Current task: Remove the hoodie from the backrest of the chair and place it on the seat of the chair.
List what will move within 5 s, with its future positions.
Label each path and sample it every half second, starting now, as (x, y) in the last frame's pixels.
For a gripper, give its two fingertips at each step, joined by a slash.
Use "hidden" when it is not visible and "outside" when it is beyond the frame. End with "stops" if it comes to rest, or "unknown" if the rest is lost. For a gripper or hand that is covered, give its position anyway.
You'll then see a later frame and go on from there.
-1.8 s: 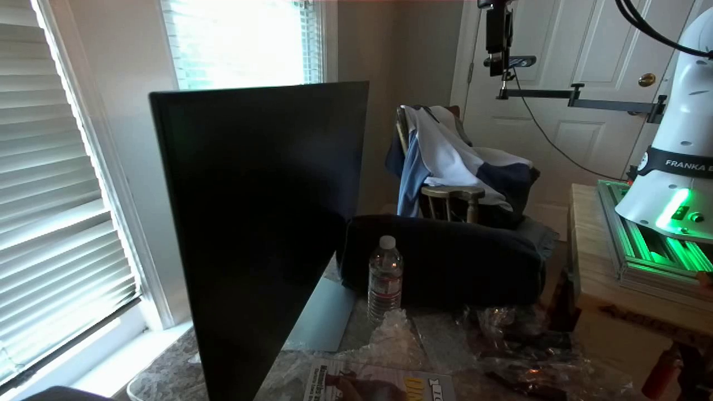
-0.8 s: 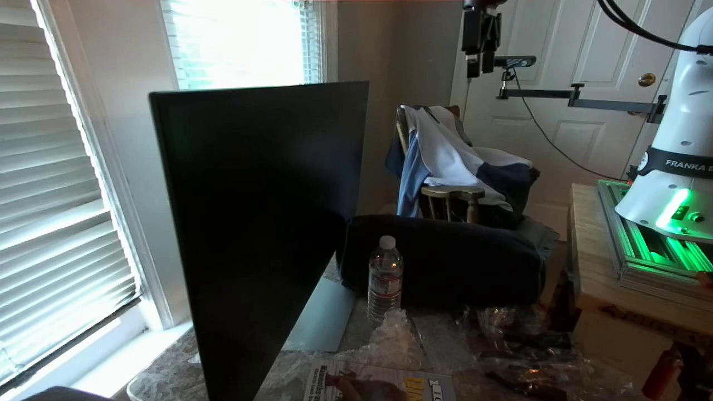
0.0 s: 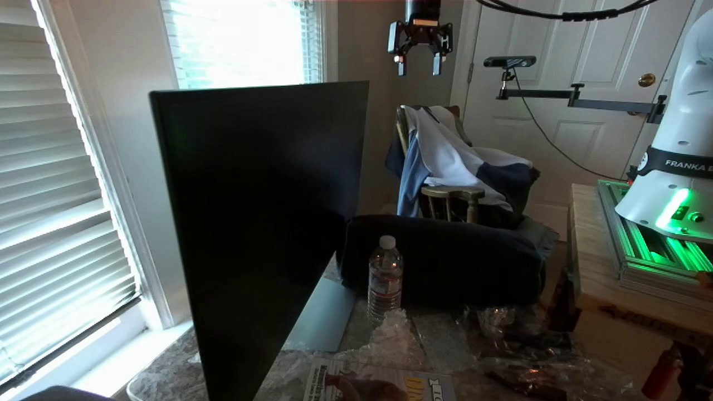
gripper: (436, 75)/(404, 76) (433, 75)/(401, 78) (410, 88)/(381, 88) (417, 90)/(391, 94) (426, 94)/(401, 101) (423, 99)/(399, 106) (420, 100)/(396, 106) (422, 102)/(399, 109) (425, 92)/(402, 100) (433, 89)/(410, 97) (428, 97)/(406, 104)

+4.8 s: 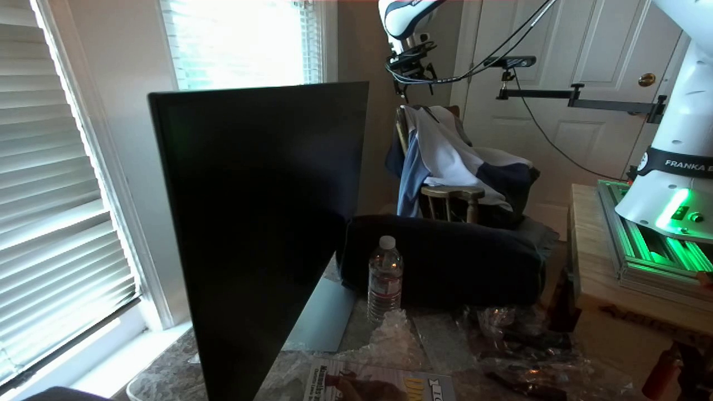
gripper: (433, 94)/(410, 102) (424, 100)/(402, 106) (418, 103)/(405, 106) (416, 103)/(406, 106) (417, 109)/(404, 112) (413, 112)/(402, 115) (406, 115)/(406, 115) (404, 113)/(404, 113) (397, 96)/(397, 96) (417, 92)/(409, 95) (429, 82)/(408, 88)

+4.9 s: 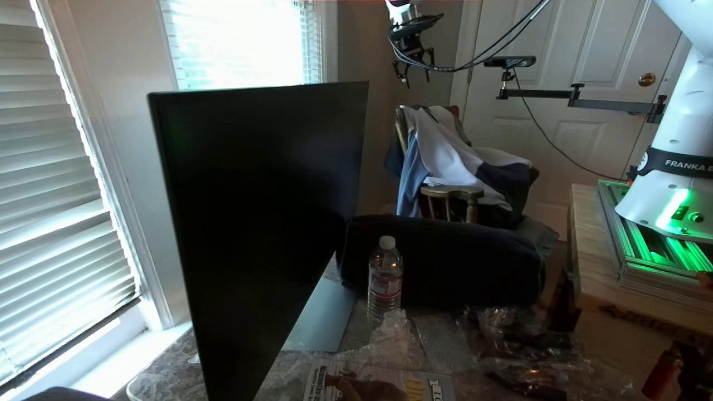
blue and white hoodie: (453, 163) (453, 163) (453, 163) (453, 163) (453, 163) (453, 163) (453, 163) (453, 162) (449, 159) (446, 149) (444, 139)
gripper: (429, 82)/(411, 88) (421, 87)/(397, 91) (415, 93)/(393, 95) (413, 100)/(397, 102) (412, 104)/(399, 105) (410, 107)/(400, 108) (406, 106)/(403, 107) (405, 106)/(404, 106) (407, 94)/(406, 94) (419, 75)/(418, 75) (431, 48)/(430, 48)

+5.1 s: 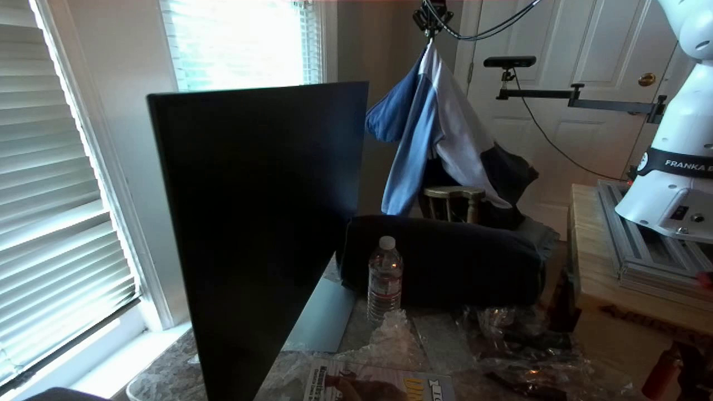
blue and white hoodie: (443, 138) (448, 121) (456, 99) (457, 87) (462, 85) (474, 85) (482, 85) (468, 87) (461, 95) (459, 98) (456, 103)
gripper: (432, 44)/(431, 44) (444, 15)/(443, 15) outside outside outside outside outside outside outside outside outside

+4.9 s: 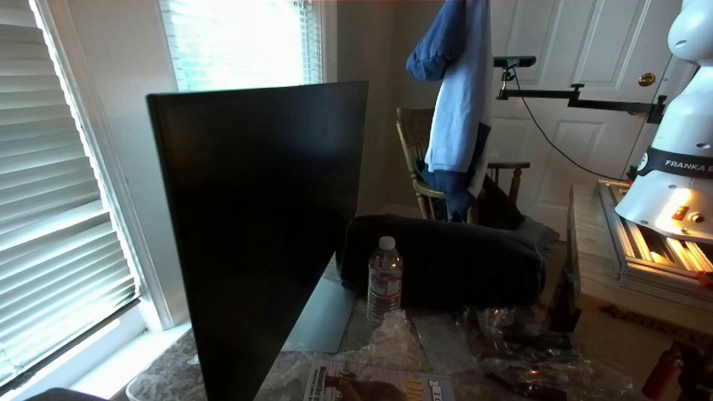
blue and white hoodie: (457, 101) (454, 109) (452, 117) (452, 131) (452, 144) (450, 152) (449, 155) stops
gripper: outside outside outside (460, 23)/(459, 23) (453, 52)/(453, 52) (440, 71)/(439, 71) (426, 91)/(425, 91) (423, 111)/(423, 111) (426, 119)/(420, 121) (429, 98)/(411, 102) (441, 65)/(418, 73)

